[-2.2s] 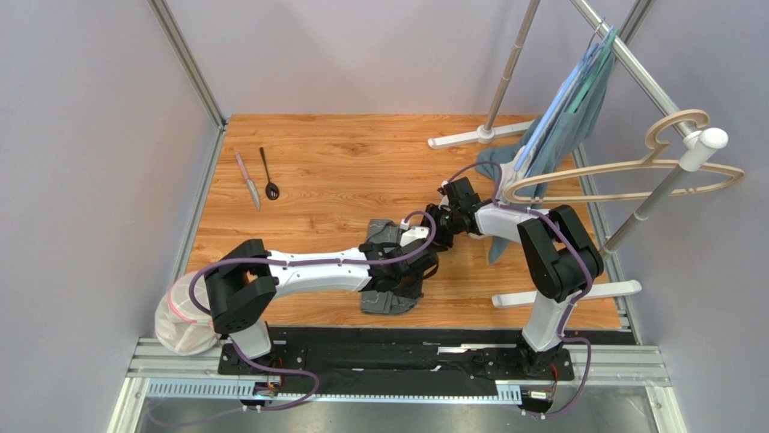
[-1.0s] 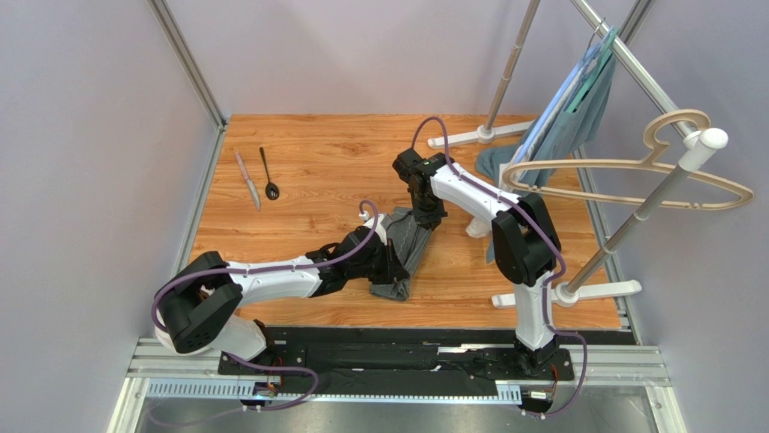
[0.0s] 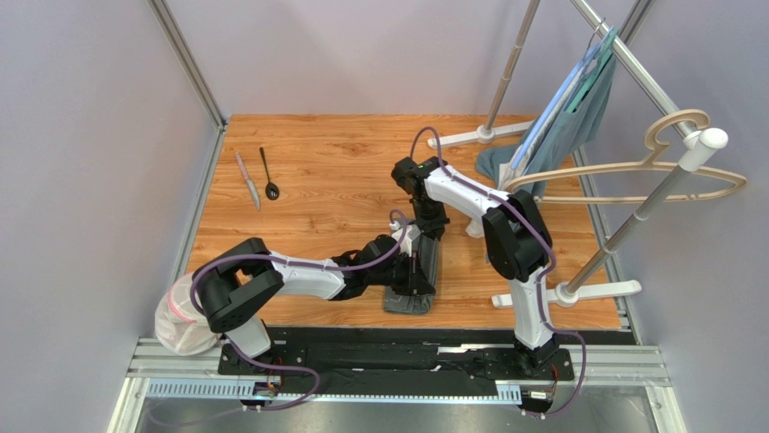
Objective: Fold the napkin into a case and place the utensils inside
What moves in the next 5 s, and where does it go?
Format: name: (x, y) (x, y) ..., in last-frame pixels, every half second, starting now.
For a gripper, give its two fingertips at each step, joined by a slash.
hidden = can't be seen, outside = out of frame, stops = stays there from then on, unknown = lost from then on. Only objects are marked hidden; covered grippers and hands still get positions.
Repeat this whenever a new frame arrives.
dark gray cloth napkin: (413, 268) (424, 261) (424, 260) (430, 258) (434, 256) (434, 254) (432, 250) (429, 244) (425, 242) stops
robot's left gripper: (435, 292)/(435, 292) (418, 292)/(426, 294) (406, 247)/(406, 247) (412, 253)/(412, 253) (416, 251)/(416, 251) (409, 249)/(409, 249) (398, 242)/(398, 242) (391, 244)/(391, 244) (386, 235)/(386, 235) (387, 231)/(387, 231) (387, 229)/(387, 229)
robot's right gripper: (438, 238)/(439, 238) (441, 229)/(441, 229) (439, 228)/(440, 228) (435, 223)/(436, 223) (416, 225)/(416, 225) (410, 227)/(413, 228) (409, 219)/(428, 219) (406, 204)/(417, 205) (409, 206)/(409, 206) (400, 213)/(400, 213) (394, 218)/(395, 218)

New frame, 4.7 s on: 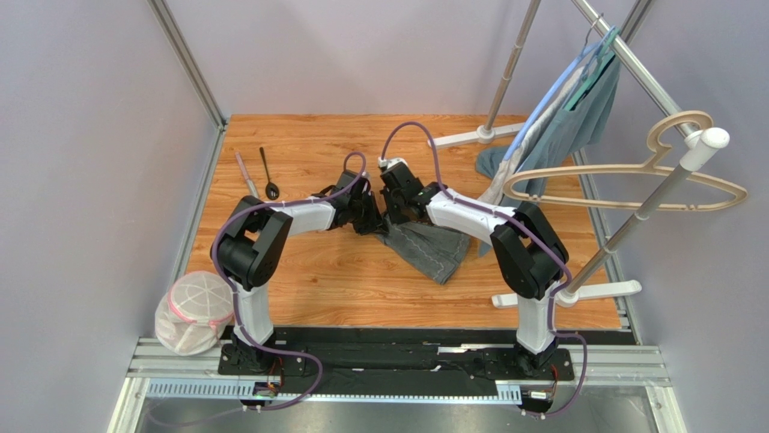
dark gray cloth napkin: (425, 243) (424, 245) (422, 247) (415, 249) (409, 249) (406, 249) (407, 250) (408, 250) (407, 252) (403, 260) (407, 270)
robot's left gripper: (387, 230)/(387, 230) (387, 229)/(387, 229) (385, 229)/(385, 229) (374, 232)/(375, 231) (370, 208)/(372, 207) (381, 204)/(382, 203) (379, 229)/(379, 229) (373, 238)/(373, 238) (370, 240)/(370, 240) (368, 238)/(368, 238) (394, 246)/(394, 246)
robot's right gripper: (395, 217)/(396, 217) (390, 220)/(395, 219) (383, 228)/(394, 228) (374, 230)/(387, 231) (375, 236)/(377, 236) (375, 239)/(376, 239) (377, 242)/(381, 242) (393, 217)/(409, 218) (416, 226)/(432, 227) (423, 263)/(437, 264) (422, 276)/(436, 275)

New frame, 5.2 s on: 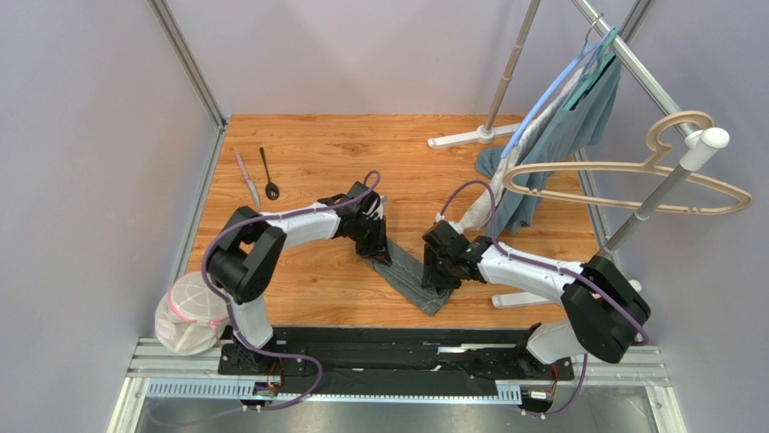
robot's left gripper: (391, 263)/(391, 263) (389, 235)/(390, 235) (387, 281)/(387, 281) (394, 282)/(394, 282) (397, 284)/(397, 284) (402, 286)/(402, 286) (404, 286)/(404, 286) (398, 284)/(398, 284) (402, 267)/(402, 267) (412, 266)/(412, 266) (403, 271)/(403, 271)
robot's right gripper: (423, 285)/(436, 286) (406, 288)/(423, 287) (411, 293)/(428, 284) (411, 298)/(427, 285) (419, 294)/(426, 288) (424, 286)/(424, 286) (412, 295)/(413, 295) (411, 299)/(411, 299) (409, 300)/(412, 300) (407, 308)/(422, 304) (399, 283)/(413, 280)

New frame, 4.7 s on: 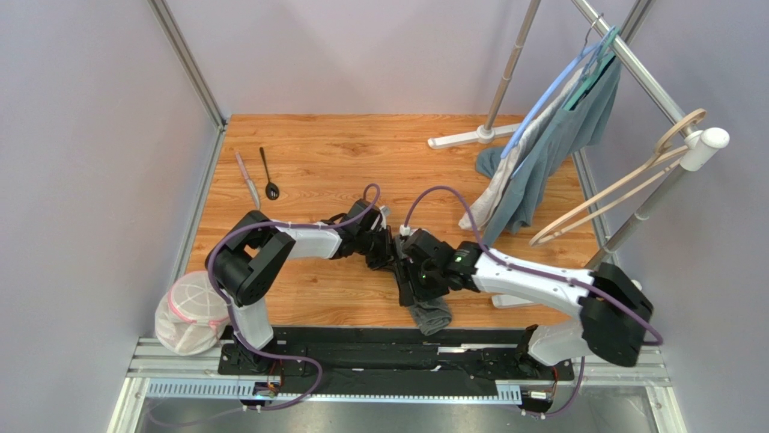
dark gray cloth napkin: (418, 285) (418, 286) (418, 286) (418, 286) (415, 282) (406, 260) (398, 251) stops
robot's left gripper: (405, 270)/(405, 270) (403, 271)/(403, 271) (403, 270)/(403, 270) (403, 270)/(403, 270) (403, 270)/(403, 270) (388, 244)/(388, 244) (382, 239)/(382, 239) (370, 224)/(376, 222) (356, 215)/(368, 212) (354, 224)/(360, 221) (358, 226)/(361, 224)
robot's right gripper: (402, 303)/(423, 297) (397, 288)/(406, 287) (418, 311)/(429, 311) (407, 288)/(410, 288) (412, 304)/(413, 304) (401, 284)/(401, 284) (398, 282)/(399, 282) (391, 258)/(392, 258) (384, 233)/(389, 233) (370, 214)/(378, 214) (365, 217)/(374, 215)

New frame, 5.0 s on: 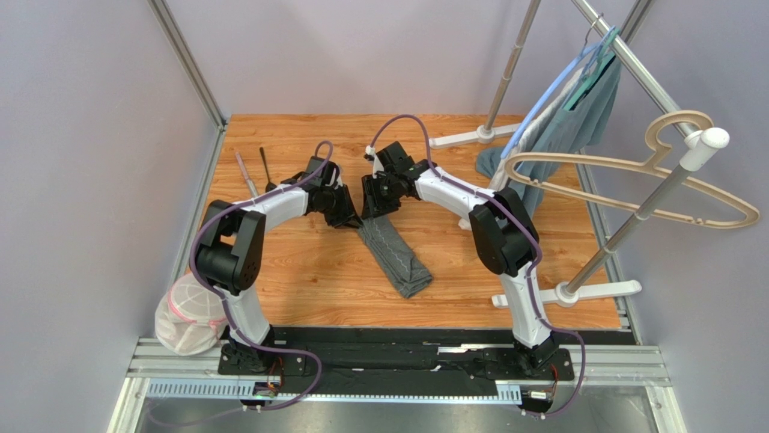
robot's right gripper: (365, 217)/(374, 215) (372, 213)/(372, 213) (373, 222)/(373, 222) (365, 223)/(365, 223) (367, 224)/(368, 224) (367, 225)/(367, 225) (367, 225)/(367, 225) (368, 227)/(368, 227) (367, 228)/(367, 228) (369, 234)/(375, 233) (364, 230)/(375, 225)

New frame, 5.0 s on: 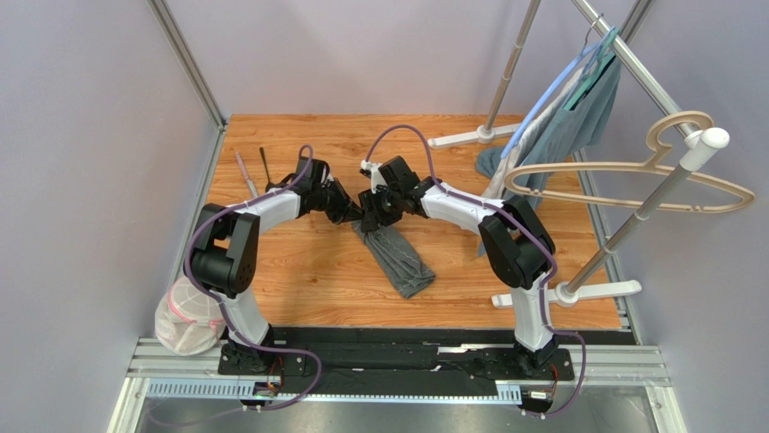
robot's left gripper: (367, 215)/(367, 215) (365, 214)/(365, 214) (364, 214)/(364, 214) (356, 218)/(360, 215) (360, 234)/(366, 232) (358, 228)/(365, 227) (363, 228)/(369, 227) (363, 229)/(363, 229) (363, 227)/(363, 227) (362, 230)/(362, 230) (356, 229)/(356, 229)
robot's right gripper: (364, 229)/(376, 224) (372, 226)/(377, 224) (374, 224)/(374, 224) (381, 225)/(381, 225) (380, 224)/(381, 224) (379, 225)/(379, 225) (377, 225)/(377, 225) (375, 227)/(375, 227) (370, 234)/(370, 234) (364, 234)/(364, 234) (357, 234)/(359, 235)

